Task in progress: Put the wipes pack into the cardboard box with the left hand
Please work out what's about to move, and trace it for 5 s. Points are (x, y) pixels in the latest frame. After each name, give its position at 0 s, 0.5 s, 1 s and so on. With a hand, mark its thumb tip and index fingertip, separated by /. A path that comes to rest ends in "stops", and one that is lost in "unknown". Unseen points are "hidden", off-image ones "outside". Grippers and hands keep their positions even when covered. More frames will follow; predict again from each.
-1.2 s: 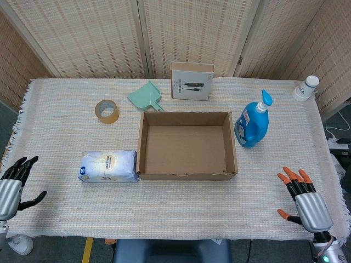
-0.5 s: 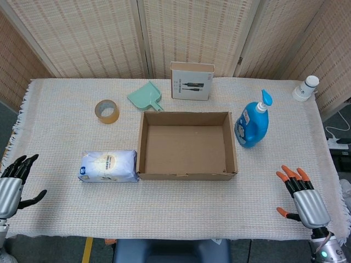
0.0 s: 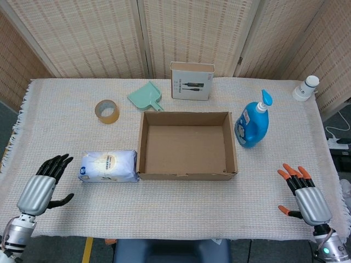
pale blue wipes pack: (108, 166) (108, 166) (108, 166) (108, 166) (107, 167) (94, 147) (139, 135) (186, 139) (200, 142) (201, 140) (200, 138)
left robot hand: (73, 195)/(72, 158) (95, 188)/(98, 153) (107, 184)/(114, 151) (109, 182)/(118, 151) (106, 179)/(114, 152) (94, 161)/(102, 133) (133, 153)/(147, 120) (179, 158)/(193, 124) (191, 151)/(204, 119) (164, 137)/(175, 103) (97, 143)/(97, 108)
right robot hand: (279, 207)/(278, 171) (279, 207)/(278, 172) (282, 206)/(281, 171) (284, 205)/(284, 170) (283, 205)/(283, 170) (283, 205)/(284, 170) (285, 205)/(287, 169) (289, 204)/(293, 168) (291, 204)/(295, 168) (288, 205)/(291, 169) (282, 209)/(283, 173)

